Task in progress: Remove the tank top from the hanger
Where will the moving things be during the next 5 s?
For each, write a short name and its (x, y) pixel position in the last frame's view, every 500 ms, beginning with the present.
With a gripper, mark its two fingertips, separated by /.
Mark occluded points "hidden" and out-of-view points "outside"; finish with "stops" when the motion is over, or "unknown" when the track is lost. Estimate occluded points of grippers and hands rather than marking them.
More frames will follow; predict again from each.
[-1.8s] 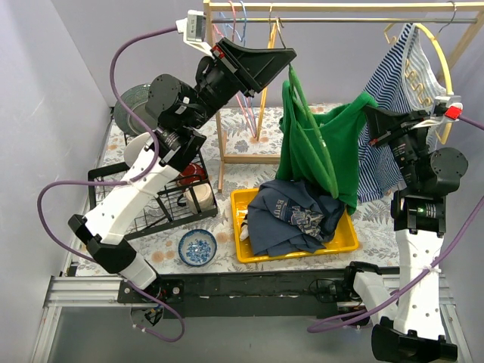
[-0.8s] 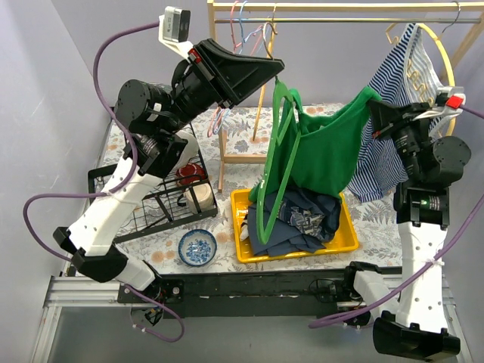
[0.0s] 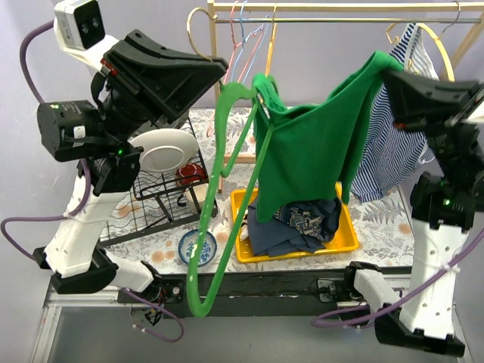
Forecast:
green tank top: (314, 144) (289, 196) (285, 209) (281, 219) stops
green hanger: (228, 181) (238, 202) (244, 207) (242, 210) (247, 208) (253, 209) (248, 205) (244, 203) (231, 201) (218, 198) (201, 194)
robot's left gripper: (222, 61)/(222, 61) (255, 114)/(255, 114) (275, 132)/(275, 132) (277, 141)/(277, 141) (281, 139)/(281, 139) (282, 138)/(282, 138) (282, 137)/(282, 137) (282, 136)/(282, 136) (279, 139)/(279, 139) (252, 146)/(252, 146) (222, 122)/(222, 122)
robot's right gripper: (384, 63)/(384, 63) (341, 123)/(341, 123) (328, 156)/(335, 156) (318, 155)/(329, 146) (286, 175)/(290, 163) (283, 161)/(284, 160) (280, 174)/(287, 161) (276, 173)/(282, 163) (295, 148)/(295, 148) (312, 134)/(312, 134) (309, 185)/(312, 185)

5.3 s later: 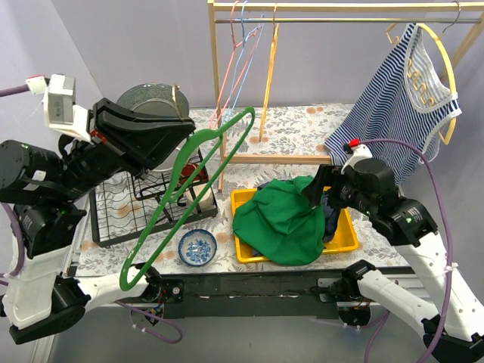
green tank top: (281, 222) (281, 222) (281, 207) (282, 197) (283, 216) stops
green hanger: (186, 191) (168, 192) (173, 194) (174, 193) (175, 190) (175, 188) (189, 174) (234, 151) (270, 129) (290, 115) (301, 113)
robot's left gripper: (193, 118)/(193, 118) (163, 121)/(163, 121) (173, 122)/(173, 122) (172, 120)/(172, 120) (173, 117)/(173, 117) (174, 115)/(174, 115) (192, 100)/(192, 100) (248, 81)/(248, 81) (288, 64)/(288, 64) (299, 53)/(299, 53) (307, 59)/(307, 59)
robot's right gripper: (302, 190)/(326, 191) (290, 214)/(309, 215) (304, 181)/(304, 181) (300, 174)/(301, 174) (303, 221)/(303, 221) (308, 205)/(320, 209) (299, 183)/(314, 184) (290, 202)/(303, 202) (309, 153)/(325, 145) (288, 133)/(300, 128) (290, 129)/(301, 129)

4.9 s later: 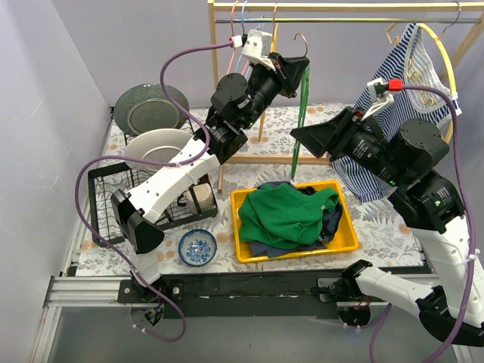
green hanger: (300, 115) (309, 101) (316, 106) (305, 112) (292, 100) (302, 94) (312, 97) (317, 103) (324, 106) (322, 110) (327, 102)
robot's left gripper: (307, 59)/(307, 59) (305, 55)/(305, 55) (316, 63)/(316, 63) (303, 73)/(320, 84) (282, 70)/(311, 89) (250, 67)/(281, 88) (221, 61)/(254, 81) (221, 66)/(254, 84) (213, 65)/(247, 83) stops
robot's right gripper: (290, 128)/(300, 127) (299, 133)/(306, 134) (318, 141)/(320, 141) (316, 147)/(318, 147) (308, 129)/(309, 129) (319, 124)/(320, 124) (331, 126)/(333, 126) (343, 127)/(345, 127) (351, 127)/(353, 127) (345, 133)/(347, 134) (359, 131)/(360, 132)

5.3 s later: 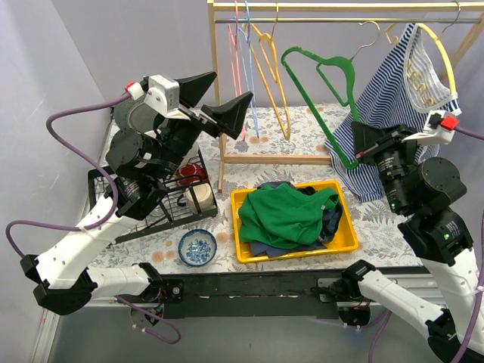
green hanger: (330, 98) (332, 89) (330, 78) (327, 76) (315, 78) (309, 81) (316, 80) (320, 78) (314, 75) stops
robot's left gripper: (216, 73)/(250, 90) (211, 75)/(245, 92) (207, 78)/(241, 95) (204, 81)/(238, 98) (203, 82)/(237, 99) (201, 83)/(235, 100) (200, 93)/(232, 113) (209, 113)/(237, 134) (213, 118)/(240, 139) (219, 120)/(246, 141) (220, 120)/(246, 141)
robot's right gripper: (353, 120)/(355, 121) (359, 107)/(361, 107) (345, 97)/(347, 98) (337, 92)/(339, 92) (330, 94)/(332, 94) (315, 103)/(329, 101) (346, 91)/(379, 88) (382, 75)/(428, 77) (426, 69)/(472, 72) (435, 87)/(476, 92) (421, 80)/(442, 81)

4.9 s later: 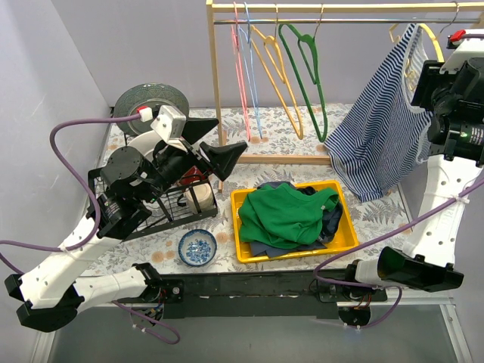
blue and white striped tank top: (387, 119) (384, 118) (382, 115) (380, 115) (380, 120) (376, 114) (372, 107) (370, 108) (371, 114) (367, 122) (357, 134)
yellow hanger with wavy bar: (423, 76) (423, 73) (423, 70) (423, 70) (420, 74) (412, 68) (406, 61) (403, 64) (400, 73) (391, 88) (371, 112)
robot's left gripper: (219, 120)/(246, 141) (225, 121)/(251, 141) (226, 118)/(252, 140) (225, 115)/(252, 137) (230, 109)/(256, 132) (229, 108)/(255, 131) (225, 107)/(252, 129) (226, 107)/(253, 129) (229, 103)/(256, 125) (252, 74)/(278, 98) (326, 66)/(344, 86)
robot's right gripper: (421, 84)/(446, 85) (425, 79)/(430, 79) (427, 71)/(433, 71) (426, 67)/(432, 67) (423, 77)/(429, 77) (418, 65)/(423, 65) (412, 65)/(417, 64) (412, 67)/(417, 67) (408, 81)/(413, 80) (403, 97)/(408, 97) (379, 129)/(384, 128)

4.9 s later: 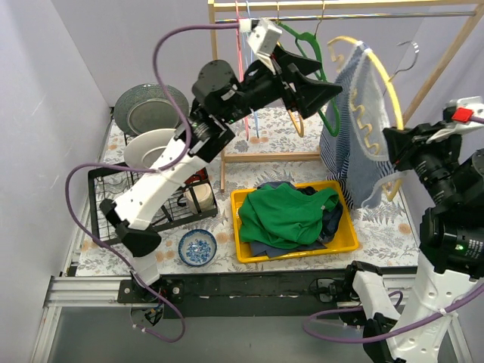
green hanger: (312, 72) (297, 73) (303, 76) (296, 75) (290, 74) (282, 73) (276, 66) (274, 64) (271, 64) (268, 65) (267, 64)
blue and white striped tank top: (359, 132) (340, 153) (335, 152) (335, 152) (336, 151) (340, 146) (338, 144) (335, 144) (334, 144) (335, 141) (335, 140)
yellow hanger with wavy bar: (374, 109) (356, 134) (352, 132) (352, 132) (353, 130) (352, 113) (344, 101) (341, 101) (340, 102) (338, 96) (338, 94)
robot's left gripper: (323, 64)/(342, 84) (344, 78)/(356, 97) (351, 81)/(362, 96) (356, 82)/(364, 90) (365, 88)/(365, 88) (354, 61)/(354, 61) (345, 53)/(346, 53) (343, 55)/(343, 55) (342, 56)/(342, 56) (336, 48)/(336, 49) (337, 49)/(337, 49)
robot's right gripper: (384, 126)/(389, 125) (360, 140)/(364, 138) (356, 136)/(360, 135) (356, 137)/(360, 135) (355, 135)/(365, 132) (397, 117)/(418, 120) (388, 126)/(406, 128) (379, 133)/(395, 137) (379, 135)/(391, 137) (372, 132)/(388, 134) (374, 129)/(391, 132)

